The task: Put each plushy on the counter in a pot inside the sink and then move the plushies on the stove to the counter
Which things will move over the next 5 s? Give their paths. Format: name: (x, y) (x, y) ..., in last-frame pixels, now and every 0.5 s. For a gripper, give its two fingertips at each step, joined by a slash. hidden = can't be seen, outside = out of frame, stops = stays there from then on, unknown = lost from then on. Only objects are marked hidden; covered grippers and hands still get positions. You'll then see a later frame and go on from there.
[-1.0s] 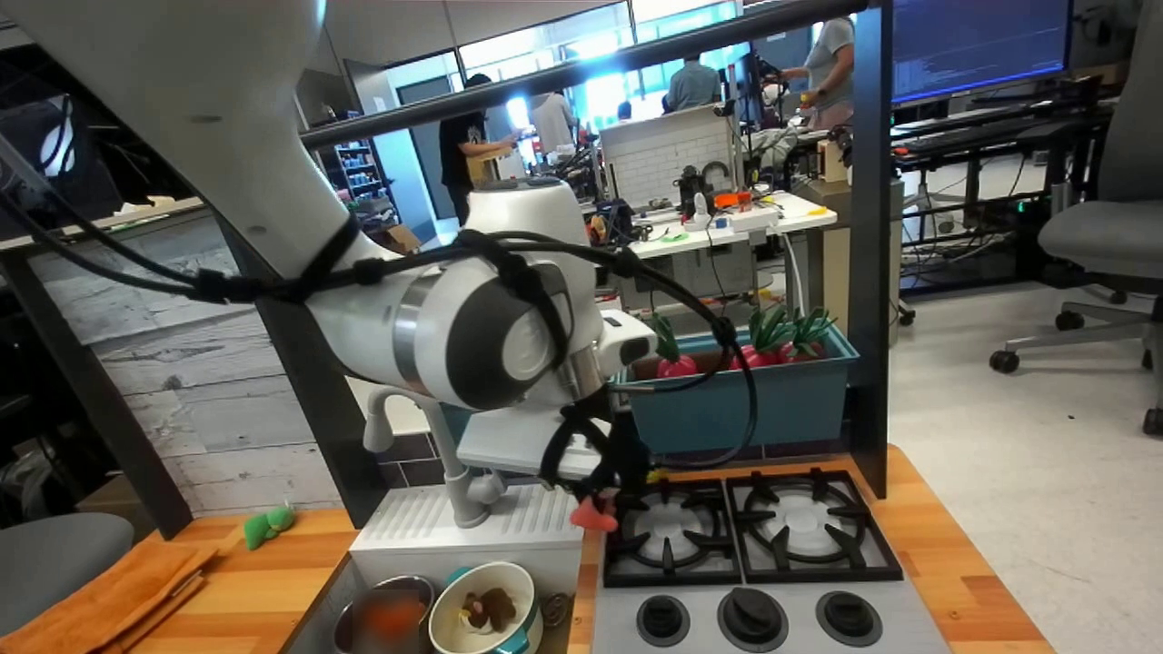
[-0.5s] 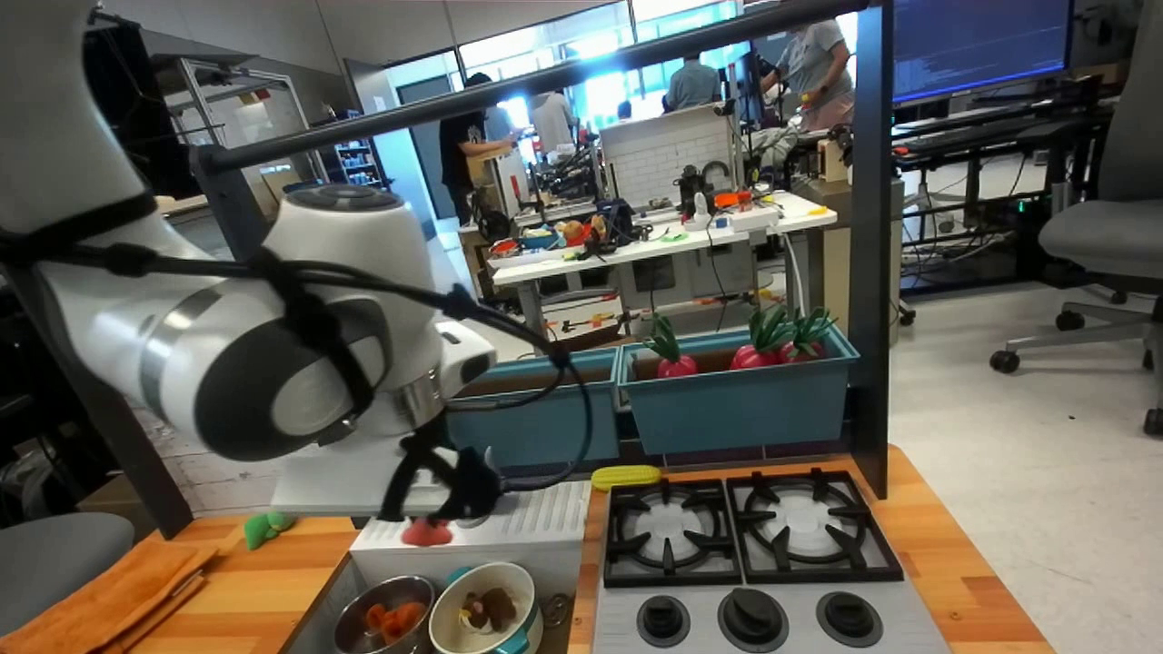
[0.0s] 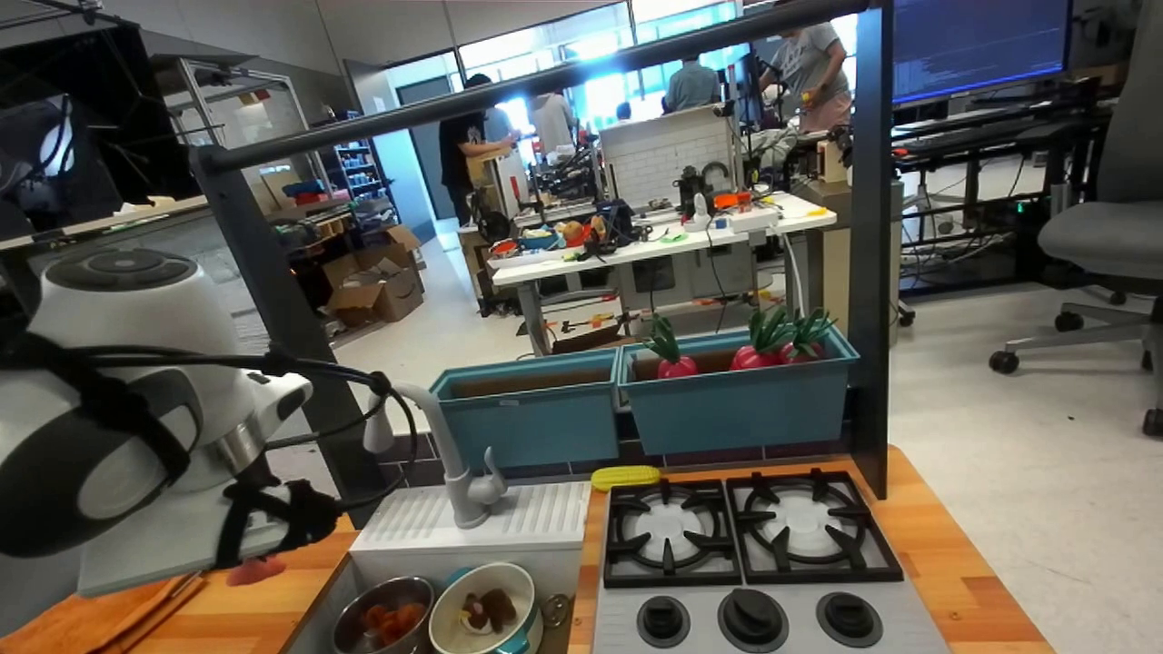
pink plush toy: (254, 565) (238, 597) (242, 630) stops
gripper: (262, 556)/(249, 560) (237, 581)/(224, 586) (281, 574)/(232, 598) (329, 530)/(244, 569) (493, 465)/(413, 499) (537, 481)/(455, 514) (527, 527)/(444, 563) (455, 456)/(372, 499) (372, 427)/(276, 471) (372, 429)/(276, 474) (451, 424)/(365, 481)

